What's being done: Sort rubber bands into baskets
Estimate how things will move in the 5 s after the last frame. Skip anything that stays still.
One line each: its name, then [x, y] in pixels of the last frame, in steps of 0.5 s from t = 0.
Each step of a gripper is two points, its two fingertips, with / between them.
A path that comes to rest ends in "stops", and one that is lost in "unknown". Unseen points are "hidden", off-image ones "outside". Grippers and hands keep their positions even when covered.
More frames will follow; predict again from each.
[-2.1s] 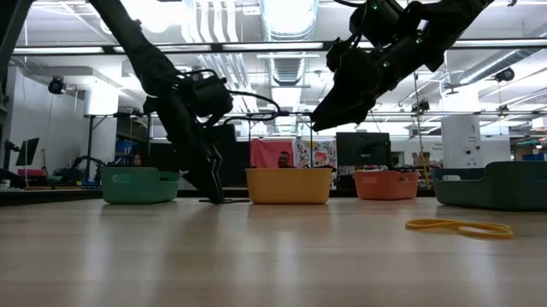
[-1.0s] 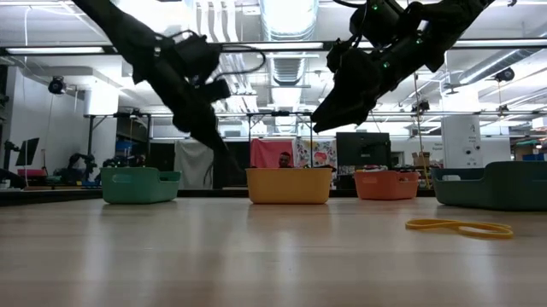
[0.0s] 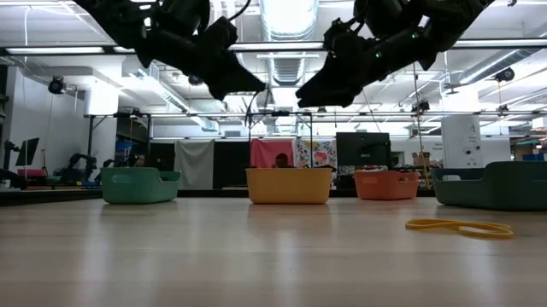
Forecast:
black rubber band: [258, 104] [282, 92] [290, 87] [296, 83] [299, 86] [303, 100] [297, 124] [290, 148] hidden hidden hidden
robot's left gripper: [262, 88]/[262, 88] [282, 73]/[282, 73] [295, 55]/[295, 55] [301, 55]/[301, 55] [300, 62]/[301, 59] [285, 91]/[288, 80] [252, 98]/[257, 89] [241, 99]/[246, 91] [243, 98]/[249, 89] [244, 98]/[249, 89] [247, 95]/[251, 85]
robot's right gripper: [298, 97]/[300, 105] [291, 85]/[296, 90] [288, 75]/[292, 80] [289, 76]/[291, 79] [291, 80]/[291, 80] [301, 101]/[301, 101] [293, 117]/[293, 117] [288, 155]/[288, 155] [282, 150]/[288, 151] [311, 126]/[315, 134] [412, 157]/[403, 166]

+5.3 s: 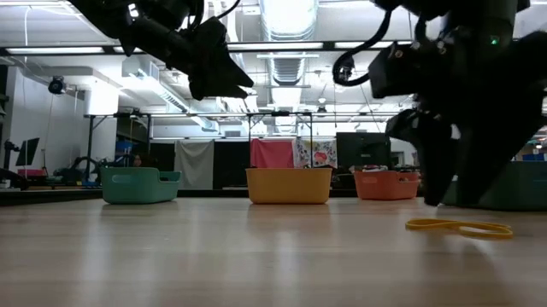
yellow rubber band: [459, 228] [454, 223] [449, 219] [418, 186] [345, 128] [342, 129] [365, 154] [379, 168] hidden hidden hidden
robot's left gripper: [247, 95]/[251, 85] [244, 101]/[248, 91] [246, 97]/[249, 86] [246, 97]/[248, 86] [243, 94]/[244, 83] [227, 81]/[227, 69] [226, 75]/[225, 63] [222, 85]/[222, 73] [222, 85]/[222, 73] [190, 50]/[184, 35] [131, 31]/[120, 15]
robot's right gripper: [463, 199]/[434, 199] [463, 231]/[434, 227] [454, 266]/[452, 265] [410, 173]/[410, 173] [341, 110]/[341, 110] [340, 104]/[340, 104] [375, 146]/[375, 146] [385, 163]/[385, 163] [368, 155]/[377, 155] [320, 62]/[316, 71] [372, 47]/[364, 55]

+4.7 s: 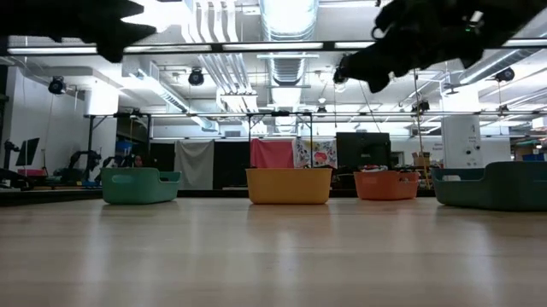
robot's left gripper: [160, 31]/[151, 14] [132, 35]/[122, 19] [144, 72]/[130, 61] [145, 76]/[132, 67] stops
robot's right gripper: [345, 62]/[338, 71] [388, 48]/[380, 55] [430, 49]/[424, 53] [438, 43]/[434, 45] [435, 75]/[432, 77] stops

